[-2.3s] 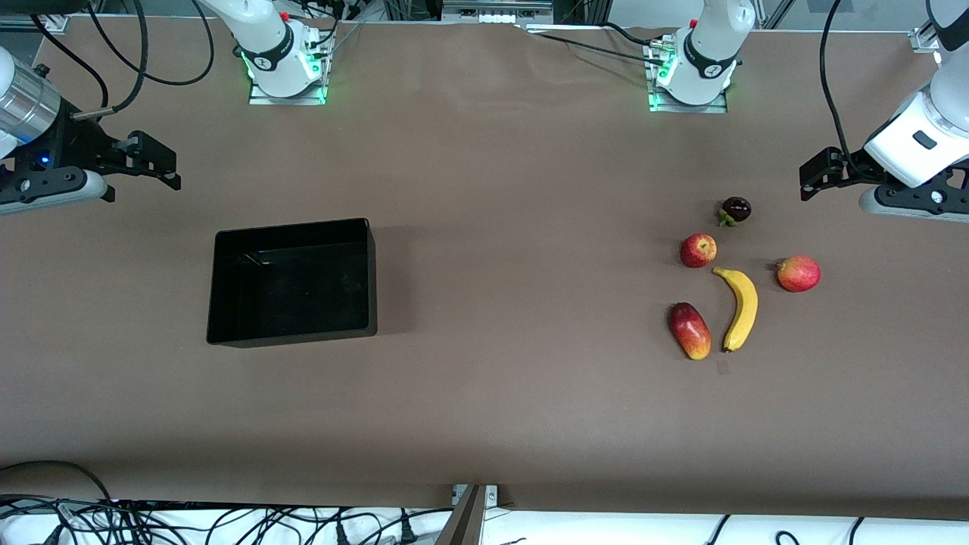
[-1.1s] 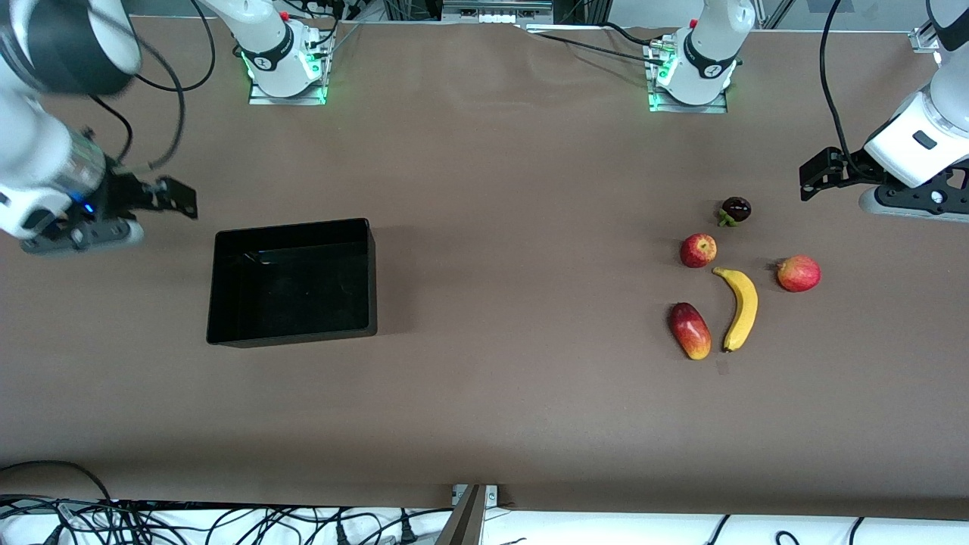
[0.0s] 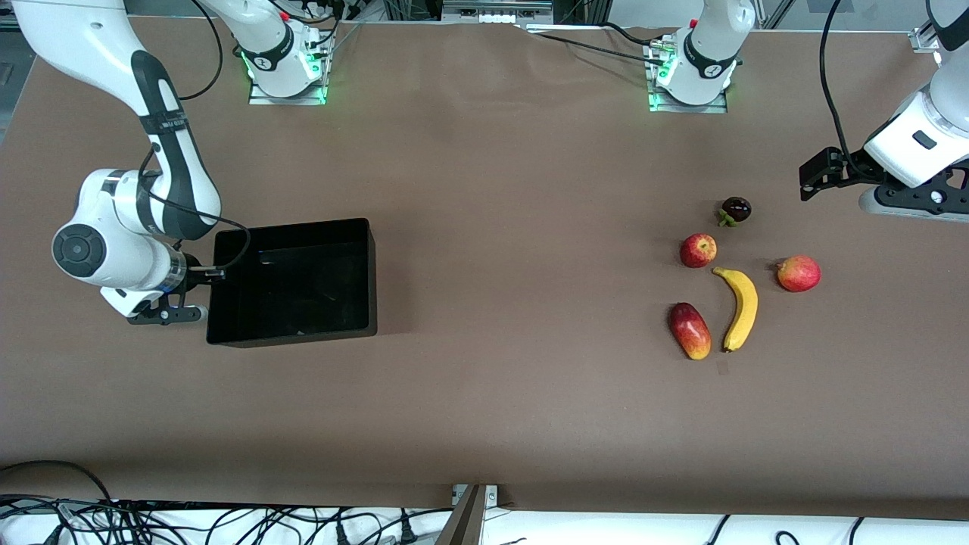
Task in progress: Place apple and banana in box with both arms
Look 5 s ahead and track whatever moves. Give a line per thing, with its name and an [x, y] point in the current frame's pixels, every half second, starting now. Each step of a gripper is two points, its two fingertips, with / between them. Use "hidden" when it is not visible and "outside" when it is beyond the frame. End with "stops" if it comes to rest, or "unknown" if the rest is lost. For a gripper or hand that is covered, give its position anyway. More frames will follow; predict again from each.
black box: [292, 283] [290, 289] [295, 298] [414, 275] [477, 277] [537, 280] [569, 282] stops
robot's left gripper: [804, 196]/[867, 202] [804, 196]/[867, 202] [804, 196]/[867, 202] [804, 196]/[867, 202] [804, 196]/[867, 202] [780, 181]/[840, 189] [735, 207]/[780, 229] [703, 232]/[742, 253] [687, 241]/[721, 263] [687, 243]/[712, 260] [700, 238]/[730, 256]
robot's right gripper: [194, 282]/[232, 280] [217, 281]/[222, 281] [217, 293]/[219, 292] [323, 278]/[325, 277] [446, 254]/[448, 254] [486, 258]/[488, 258] [494, 265]/[497, 266] [476, 268]/[504, 270] [321, 285]/[372, 288] [207, 221]/[261, 220] [166, 200]/[222, 200]

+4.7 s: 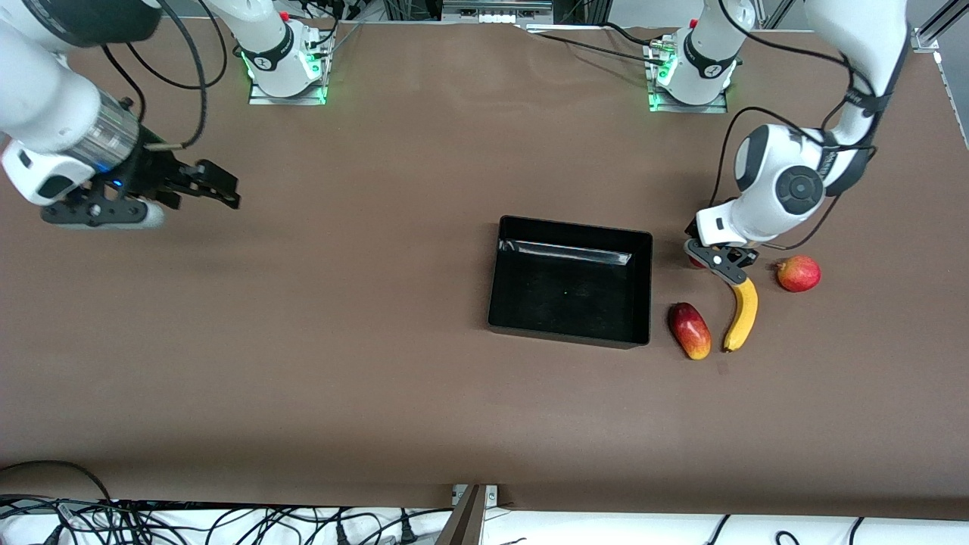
red apple: [698, 250] hidden hidden hidden [604, 265] [604, 265] [604, 265] [604, 265] [604, 265] [604, 265] hidden
yellow banana: [740, 307] [740, 307] [740, 307] [740, 307] [740, 307] [740, 307] [740, 306] [739, 305] [735, 296] [693, 270] [579, 266]
robot's left gripper: [692, 242]/[717, 260] [672, 236]/[705, 250] [600, 254]/[633, 256] [591, 262]/[621, 264] [595, 262]/[636, 264] [677, 275]/[725, 279] [742, 306]/[785, 320] [736, 306]/[754, 313] [744, 302]/[758, 307] [702, 270]/[718, 274] [575, 261]/[590, 263]
robot's right gripper: [181, 205]/[235, 205] [166, 202]/[223, 202] [160, 203]/[217, 205] [149, 203]/[206, 206] [146, 204]/[203, 207] [143, 204]/[200, 208] [142, 206]/[200, 209] [142, 207]/[199, 210] [143, 212]/[200, 215] stops

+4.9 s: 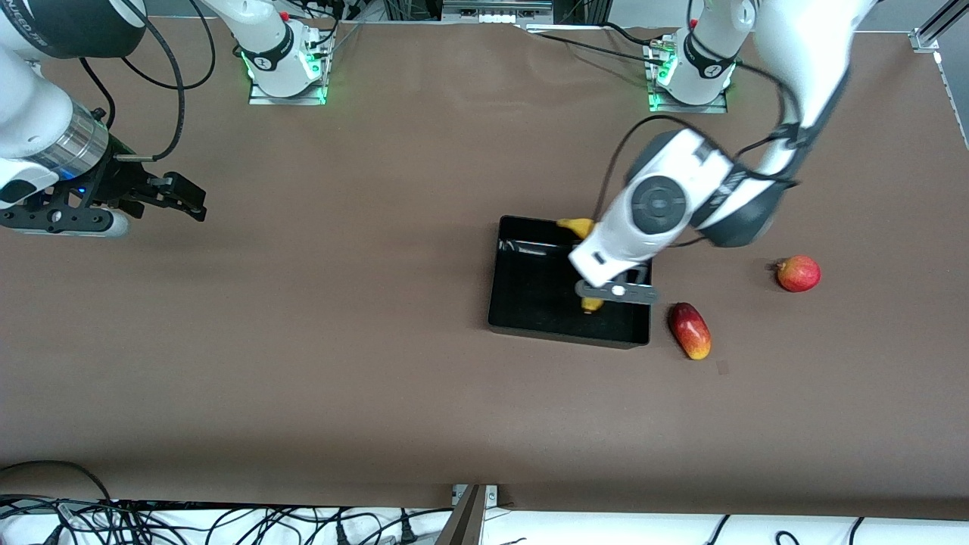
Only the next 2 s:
yellow banana: [586, 263] [555, 275] stops
robot's left gripper: [593, 261]/[609, 262] [558, 272]/[572, 273] [552, 278]/[580, 281] [621, 278]/[670, 278] [698, 242]/[756, 250]

